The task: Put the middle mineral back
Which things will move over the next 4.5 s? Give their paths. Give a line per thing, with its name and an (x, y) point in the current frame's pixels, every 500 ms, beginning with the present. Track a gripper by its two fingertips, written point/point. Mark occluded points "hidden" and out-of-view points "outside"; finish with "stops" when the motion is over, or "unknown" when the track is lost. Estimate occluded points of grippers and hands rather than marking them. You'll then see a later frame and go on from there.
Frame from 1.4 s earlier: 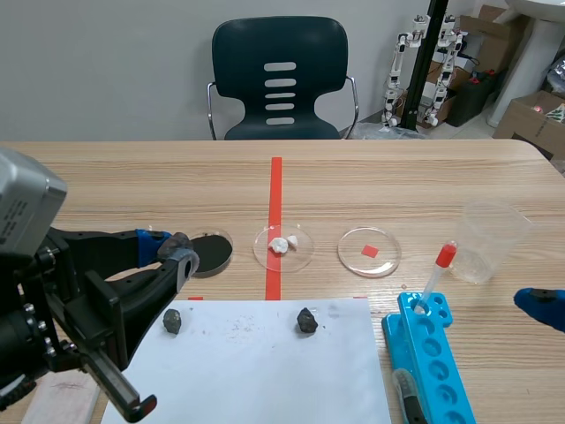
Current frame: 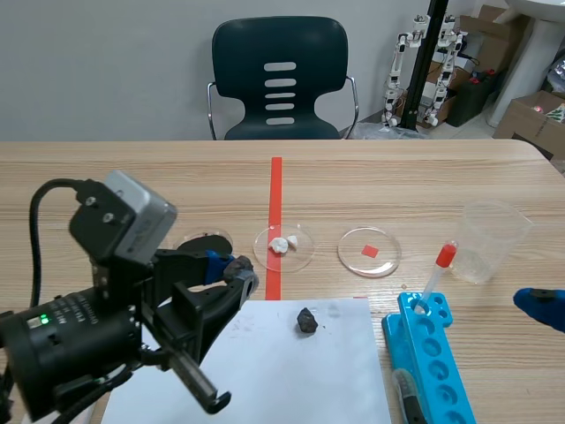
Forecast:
dark gray-brown mineral: (237, 269) hidden hidden hidden (226, 322) stops
robot's left gripper: (233, 270)/(243, 276) (243, 272)/(252, 275) (231, 303)/(240, 305) (223, 318)/(232, 320) (207, 313)/(243, 318) (196, 305)/(263, 313) (199, 277)/(269, 285) stops

